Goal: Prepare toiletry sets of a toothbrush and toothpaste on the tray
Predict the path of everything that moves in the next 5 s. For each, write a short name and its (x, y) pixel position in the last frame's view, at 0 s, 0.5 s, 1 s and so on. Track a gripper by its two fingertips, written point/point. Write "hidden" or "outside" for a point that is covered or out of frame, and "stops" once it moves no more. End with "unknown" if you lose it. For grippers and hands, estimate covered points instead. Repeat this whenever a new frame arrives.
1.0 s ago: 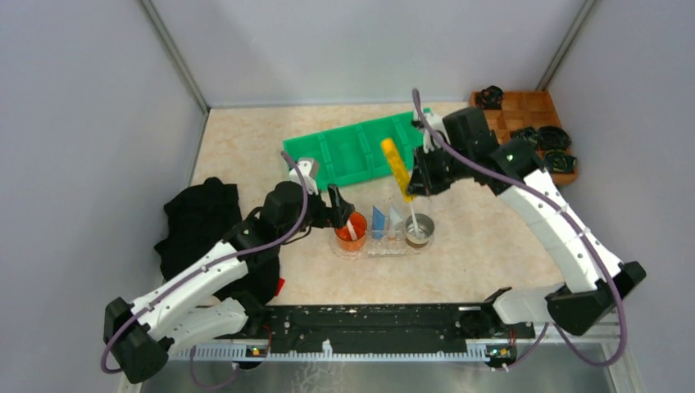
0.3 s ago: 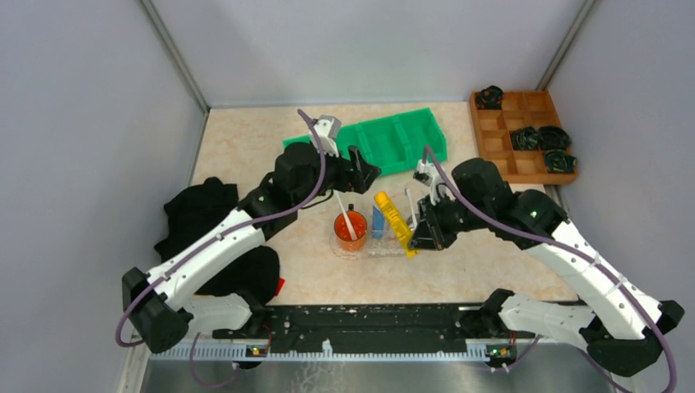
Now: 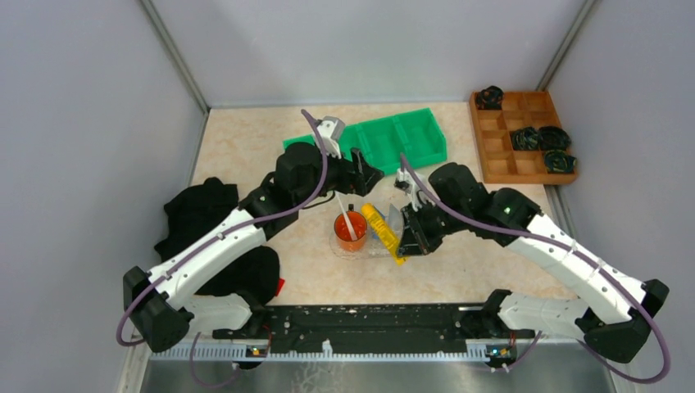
yellow toothpaste tube: (383, 232) (381, 228) (383, 217) (385, 212) (389, 218) (392, 236) (386, 226) (380, 228) (378, 231) (377, 234) (380, 238)
left gripper: (355, 150)/(383, 174) (356, 168)/(381, 196) (347, 174)/(376, 201) (349, 177)/(377, 205) (343, 171)/(368, 197) (325, 158)/(352, 184) (327, 164)/(352, 192) stops
right gripper: (397, 254)/(404, 249) (389, 241)/(396, 238) (395, 221)/(403, 222) (390, 197)/(397, 199) (392, 204)/(399, 206) (393, 231)/(400, 231) (389, 224)/(395, 225) (383, 226)/(390, 227) (380, 228)/(388, 229) (379, 232)/(387, 232) (378, 236)/(385, 237)

